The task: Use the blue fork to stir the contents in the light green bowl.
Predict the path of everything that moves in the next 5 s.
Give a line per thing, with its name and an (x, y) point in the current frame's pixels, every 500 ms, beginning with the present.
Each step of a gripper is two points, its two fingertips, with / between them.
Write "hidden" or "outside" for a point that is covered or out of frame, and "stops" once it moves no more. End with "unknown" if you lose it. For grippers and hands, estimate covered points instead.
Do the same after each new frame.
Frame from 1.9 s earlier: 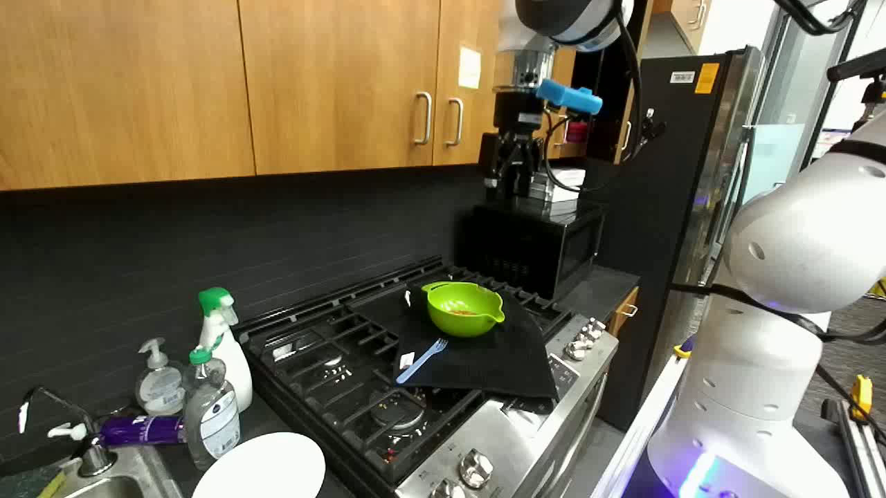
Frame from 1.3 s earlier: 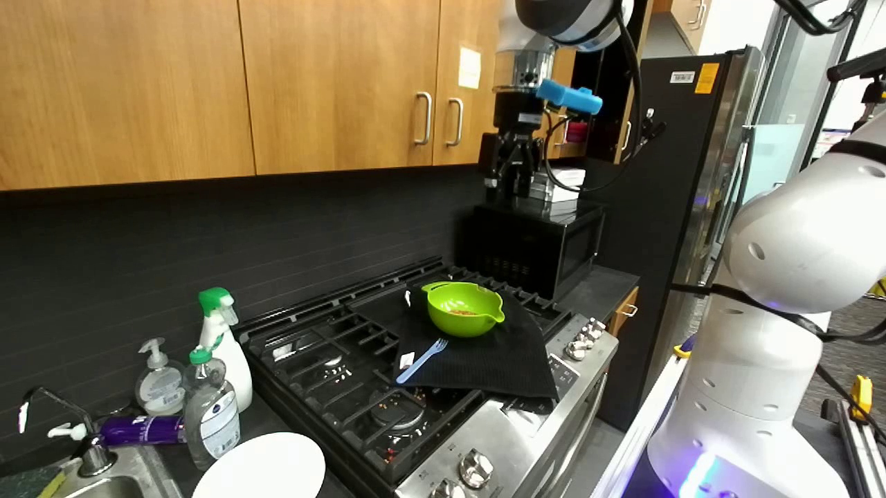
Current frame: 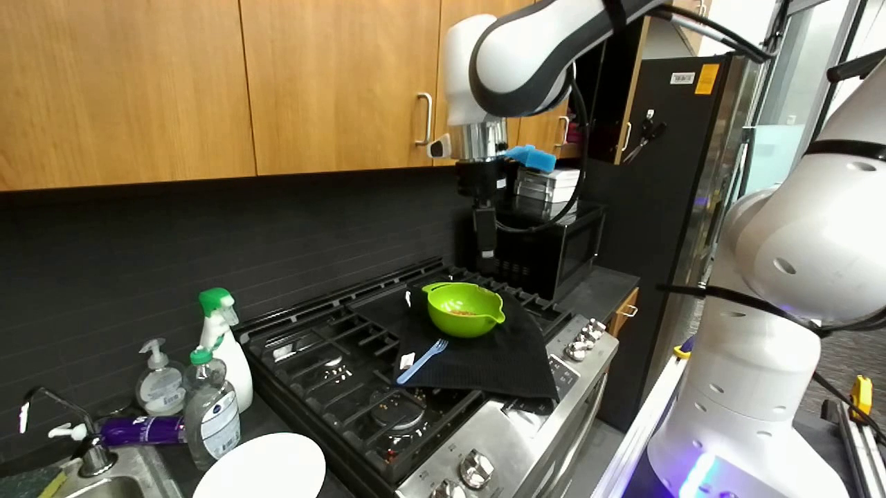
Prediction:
gripper: (486, 252)/(489, 269) (474, 249)/(483, 267) (448, 262)/(474, 284) (424, 280)/(460, 305) (418, 307)/(457, 329) (420, 312)/(457, 334) (418, 318)/(453, 340) (419, 320)/(454, 342) (435, 311)/(473, 325) (421, 275)/(464, 285) (401, 288)/(446, 299)

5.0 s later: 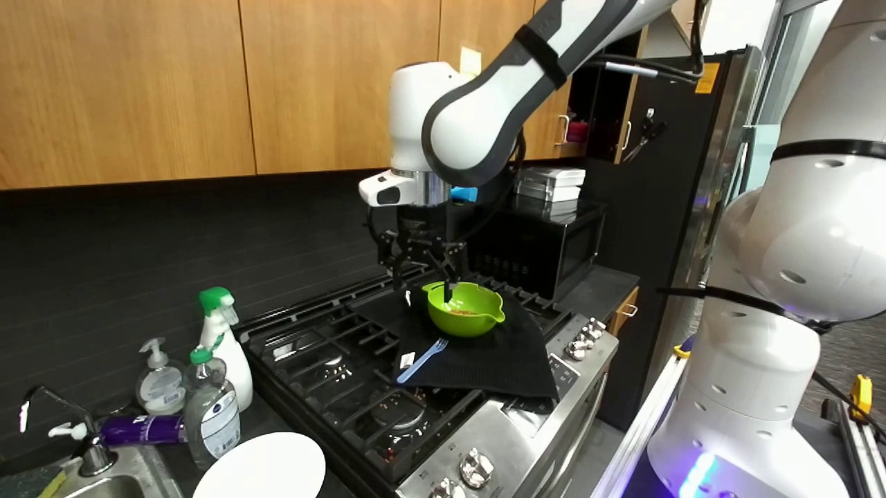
gripper: (401, 288)/(446, 299) (400, 294)/(446, 304) (403, 333)/(450, 341) (404, 363)/(449, 368) (395, 363)/(437, 369) (401, 357)/(440, 363) (399, 360)/(436, 367) (397, 365)/(434, 372) (400, 364)/(437, 371) (398, 367)/(435, 374) (395, 369)/(431, 376)

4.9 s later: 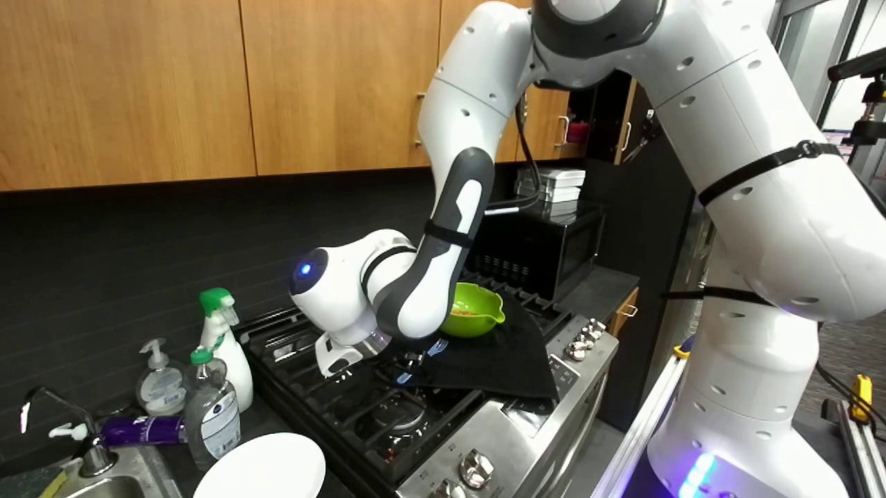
blue fork: (422, 361) (422, 361) (423, 362) (425, 362) (426, 363) (427, 364) (433, 365) (433, 364) (431, 354) (424, 345) (417, 337)
gripper: (395, 369)/(431, 376) (393, 371)/(430, 378) (394, 370)/(431, 378) (405, 371)/(428, 376) (414, 372)/(425, 374) (415, 365)/(434, 370) (422, 369)/(429, 371) (422, 370)/(429, 372) (419, 359)/(426, 360) (412, 349)/(419, 350) (401, 340)/(409, 342)

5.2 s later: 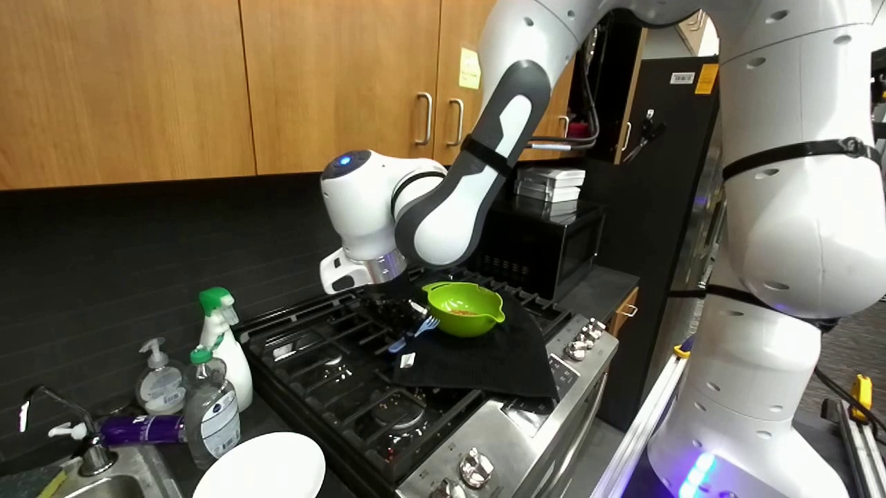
blue fork: (414, 333) (413, 322) (403, 310) (411, 302) (420, 294) (434, 276) (435, 278) (429, 283) (436, 276) (446, 272) (456, 269)
gripper: (403, 336)/(410, 338) (402, 321)/(410, 323) (395, 307)/(402, 311) (413, 309)/(421, 313) (416, 292)/(424, 296) (431, 268)/(438, 273) (430, 271)/(437, 276) (425, 276)/(432, 281) (431, 267)/(437, 272) (426, 260)/(430, 265) (449, 255)/(452, 260)

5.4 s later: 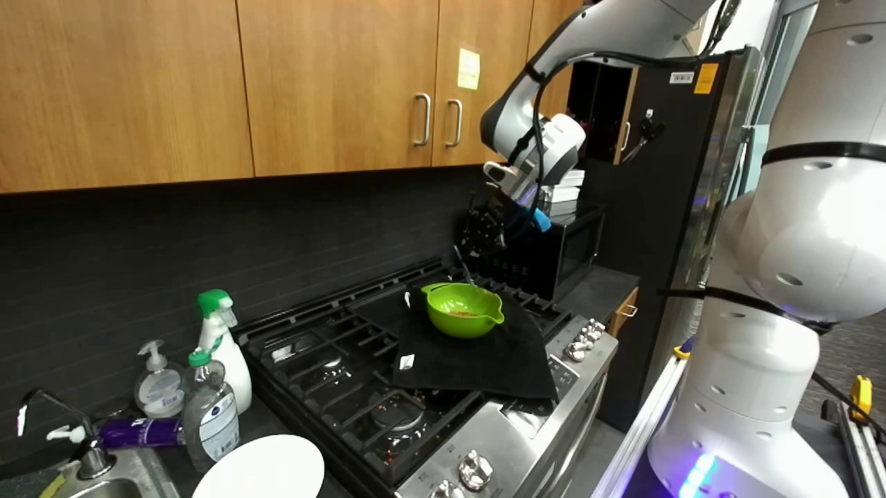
blue fork: (464, 266) (458, 279) (454, 289) (455, 289) (460, 288) (452, 293) (453, 297) (454, 300) (455, 302) (450, 304) (438, 307)
gripper: (462, 256)/(465, 261) (453, 275)/(458, 280) (451, 282)/(456, 286) (451, 282)/(456, 287) (456, 280)/(460, 285) (450, 284)/(454, 288) (449, 292)/(454, 296) (455, 298)/(459, 302) (455, 301)/(460, 305) (455, 305)/(460, 309) (449, 306)/(453, 310)

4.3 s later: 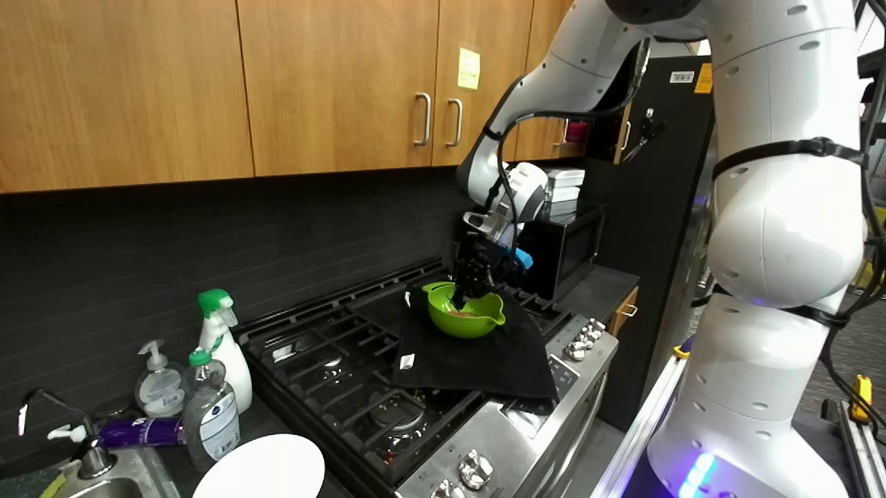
blue fork: (455, 303) (444, 305) (432, 308) (425, 309) (435, 302) (444, 293) (462, 283) (462, 285) (457, 296) (451, 307) (439, 313)
gripper: (456, 303)/(460, 307) (455, 305)/(459, 309) (433, 307)/(438, 311) (425, 303)/(430, 307) (434, 296)/(439, 299) (443, 288)/(448, 291) (463, 277)/(466, 280) (462, 276)/(465, 280) (458, 290)/(461, 294) (452, 302)/(456, 307) (439, 310)/(444, 315)

